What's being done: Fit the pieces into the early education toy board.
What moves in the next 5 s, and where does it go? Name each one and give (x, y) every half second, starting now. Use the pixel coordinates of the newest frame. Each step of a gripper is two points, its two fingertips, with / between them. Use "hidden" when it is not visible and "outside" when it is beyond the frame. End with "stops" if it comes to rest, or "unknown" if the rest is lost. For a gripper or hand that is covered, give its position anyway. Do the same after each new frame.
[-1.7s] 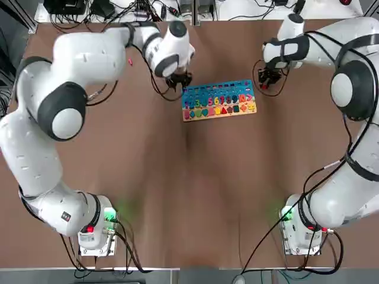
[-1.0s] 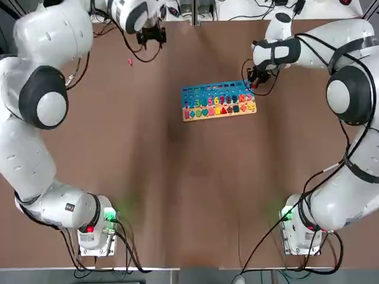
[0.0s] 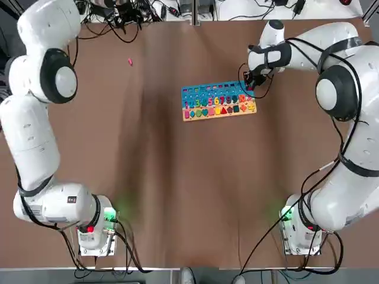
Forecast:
left gripper: (124, 33)/(140, 30) (123, 42)/(138, 40) (122, 51)/(136, 49) (123, 57)/(135, 55) (125, 61)/(134, 58) (126, 62)/(135, 59) (127, 62)/(135, 59) stops
right gripper: (246, 88)/(253, 89) (245, 88)/(252, 90) (244, 89)/(250, 90) (245, 88)/(252, 90) (246, 88)/(252, 89) (246, 87)/(253, 88) (245, 85)/(254, 87) (256, 73)/(268, 74) (282, 48)/(298, 48) (300, 37)/(318, 36) (317, 26)/(338, 25)

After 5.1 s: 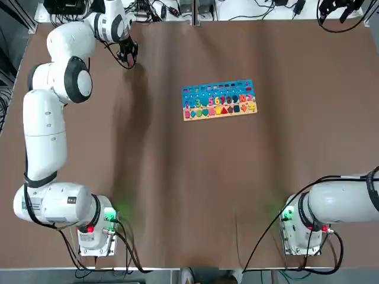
pink number 1 piece: (130, 62) (130, 62) (130, 62) (131, 61) (132, 60) (133, 60) (132, 60) (132, 61) (132, 61) (132, 60) (135, 51)
left gripper: (129, 65)/(134, 62) (129, 65)/(134, 62) (129, 64)/(134, 62) (129, 64)/(135, 61) (130, 63)/(136, 60) (130, 62)/(137, 60) (130, 62)/(136, 60) (130, 63)/(136, 61) (130, 63)/(135, 61) (130, 62)/(135, 60) (133, 53)/(138, 52)

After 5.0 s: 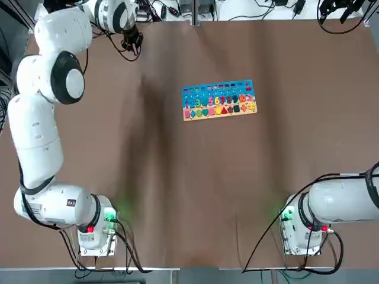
pink number 1 piece: (135, 51) (159, 62) (177, 81) (182, 91) (184, 96) (184, 94) (184, 94) (185, 96) (187, 99) stops
left gripper: (133, 53)/(138, 52) (157, 64)/(162, 62) (175, 84)/(179, 82) (180, 93)/(184, 92) (182, 98)/(186, 97) (182, 96)/(186, 96) (182, 96)/(186, 96) (184, 98)/(188, 98) (185, 100)/(189, 100) stops

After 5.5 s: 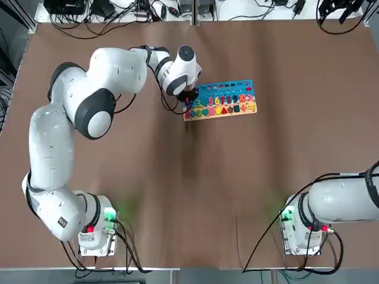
left gripper: (185, 103)/(189, 102) (185, 104)/(189, 103) (185, 104)/(190, 104) (185, 105)/(190, 104) (185, 105)/(190, 104) (185, 105)/(190, 104) (185, 105)/(190, 104) (185, 105)/(190, 105) (183, 103)/(191, 103) (177, 93)/(187, 92) (172, 82)/(183, 81)

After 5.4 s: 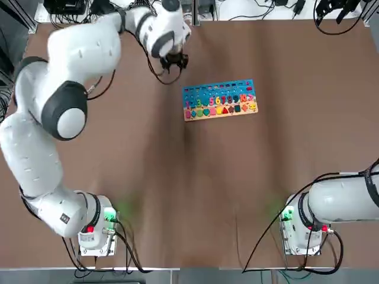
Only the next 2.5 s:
left gripper: (168, 73)/(181, 72) (137, 42)/(154, 39) outside outside outside outside
right gripper: (317, 25)/(338, 24) (306, 27)/(327, 25) (305, 27)/(325, 23) (310, 26)/(330, 22) (313, 22)/(332, 19) (313, 22)/(333, 19)

